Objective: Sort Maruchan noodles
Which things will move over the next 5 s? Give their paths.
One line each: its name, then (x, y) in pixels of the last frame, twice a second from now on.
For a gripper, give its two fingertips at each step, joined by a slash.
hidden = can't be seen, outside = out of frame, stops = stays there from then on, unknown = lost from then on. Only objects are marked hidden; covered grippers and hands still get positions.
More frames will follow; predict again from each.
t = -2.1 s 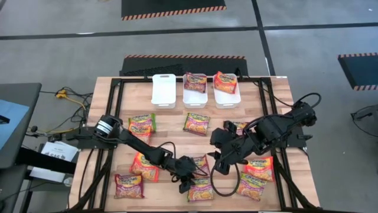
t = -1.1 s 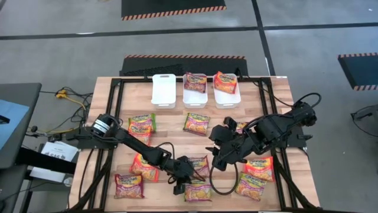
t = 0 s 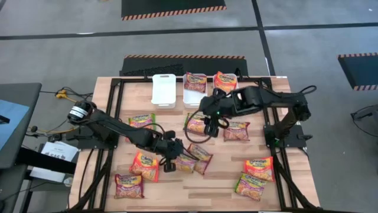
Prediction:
green and pink noodle packet: (184, 162) (178, 155) (177, 155) (177, 154) (178, 153) (180, 153) (182, 153) (181, 153) (180, 153) (179, 151) (181, 140)
robot's left gripper: (179, 155)/(179, 155) (172, 149)/(172, 149) (170, 149)/(170, 149) (172, 146)/(172, 146) (173, 146)/(173, 146) (177, 146)/(177, 146) (179, 146)/(179, 146) (180, 145)/(180, 145) (182, 141)/(182, 141) (182, 130)/(182, 131) (160, 112)/(162, 115)
robot's right gripper: (201, 119)/(204, 109) (209, 124)/(212, 116) (208, 138)/(210, 132) (198, 145)/(198, 139) (192, 140)/(191, 134) (189, 144)/(188, 135) (188, 149)/(187, 141) (187, 151)/(186, 144) (187, 148)/(187, 148) (187, 146)/(187, 145) (188, 135)/(188, 135)

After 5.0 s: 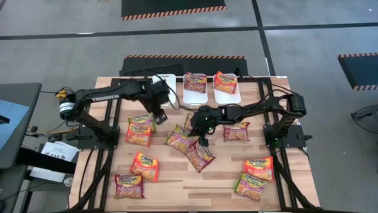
green and pink noodle packet: (181, 140) (184, 124) (187, 115) (188, 112) (190, 110) (188, 108) (187, 106) (180, 97) (174, 87) (167, 78) (163, 73)
robot's left gripper: (160, 112)/(162, 115) (167, 100)/(168, 103) (171, 99)/(173, 103) (176, 103)/(178, 108) (180, 101)/(181, 106) (181, 101)/(182, 107) (182, 103)/(182, 105) (179, 99)/(180, 102) (168, 77)/(169, 80) (162, 70)/(163, 72) (159, 74)/(161, 75)
robot's right gripper: (188, 135)/(188, 135) (191, 114)/(191, 114) (195, 112)/(195, 112) (196, 104)/(196, 104) (197, 105)/(197, 105) (193, 104)/(193, 104) (193, 102)/(193, 101) (197, 98)/(197, 91) (205, 82)/(206, 76) (209, 79)/(210, 73) (209, 79)/(210, 73)

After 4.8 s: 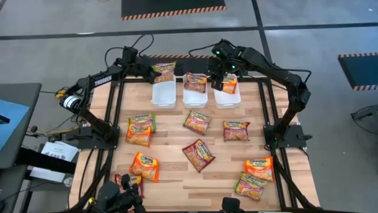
green and pink noodle packet: (164, 73) (163, 73) (164, 75) (164, 76) (163, 85) stops
robot's left gripper: (160, 72)/(161, 74) (159, 73)/(161, 75) (161, 75)/(163, 78) (160, 75)/(162, 77) (159, 75)/(163, 79) (162, 69)/(165, 72) (167, 93)/(166, 96) (170, 122)/(168, 126) (171, 136)/(168, 141) (171, 141)/(169, 147) (173, 145)/(170, 152)
robot's right gripper: (209, 79)/(210, 73) (209, 79)/(210, 73) (209, 79)/(210, 73) (208, 81)/(209, 75) (208, 81)/(209, 75) (208, 81)/(209, 75) (216, 96)/(217, 91) (223, 124)/(225, 119) (239, 143)/(241, 138) (249, 157)/(252, 151) (256, 166)/(260, 158)

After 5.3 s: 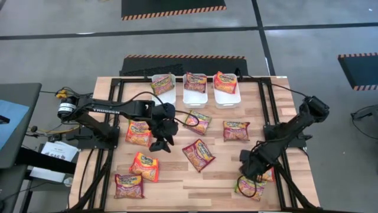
orange noodle packet: (259, 169) (259, 169) (259, 169) (260, 171) (259, 173) (255, 164) (241, 137) (234, 102) (232, 86) (229, 85) (228, 88)
robot's left gripper: (174, 145)/(171, 152) (174, 144)/(172, 150) (175, 144)/(172, 150) (175, 143)/(173, 150) (175, 143)/(173, 149) (175, 138)/(174, 144) (172, 120)/(170, 127) (167, 109)/(166, 117) (163, 110)/(162, 117) (161, 104)/(161, 112) (160, 99)/(160, 107)
robot's right gripper: (256, 168)/(258, 159) (254, 166)/(256, 157) (254, 168)/(256, 160) (253, 169)/(256, 163) (251, 167)/(251, 167) (251, 155)/(251, 155) (241, 135)/(241, 134) (233, 93)/(233, 92) (231, 75)/(231, 75) (226, 77)/(227, 77) (224, 80)/(224, 80)

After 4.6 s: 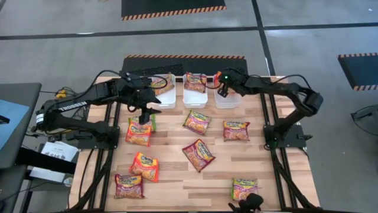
robot's left gripper: (161, 103)/(161, 111) (159, 98)/(160, 106) (157, 95)/(159, 102) (155, 95)/(157, 102) (148, 106)/(150, 113) (145, 114)/(147, 120) (136, 138)/(137, 144) (129, 154)/(132, 160) (130, 164)/(132, 170) (130, 169)/(132, 176) (131, 177)/(133, 185)
robot's right gripper: (226, 77)/(226, 77) (224, 81)/(225, 80) (223, 83)/(226, 78) (220, 79)/(224, 73) (218, 75)/(222, 68) (219, 82)/(222, 76) (216, 93)/(219, 86) (214, 101)/(217, 94) (213, 110)/(216, 103) (212, 114)/(215, 107) (212, 114)/(215, 107)

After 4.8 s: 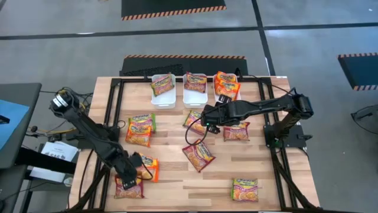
maroon noodle packet: (129, 186) (134, 186) (140, 186) (148, 181) (161, 159) (169, 141) (174, 131) (176, 129) (177, 128) (179, 127) (185, 114)
robot's left gripper: (131, 173)/(133, 180) (132, 182)/(133, 188) (135, 186)/(135, 186) (147, 177)/(147, 177) (160, 153)/(160, 153) (167, 136)/(167, 136) (169, 127)/(169, 127) (172, 125)/(172, 125) (175, 122)/(175, 122) (176, 120)/(176, 121) (177, 114)/(177, 118)
robot's right gripper: (212, 114)/(215, 107) (212, 114)/(215, 107) (212, 116)/(215, 109) (212, 115)/(214, 108) (198, 126)/(198, 119) (191, 122)/(191, 115) (184, 121)/(183, 111) (179, 127)/(178, 118) (178, 126)/(178, 117) (179, 122)/(179, 121) (187, 116)/(187, 115)

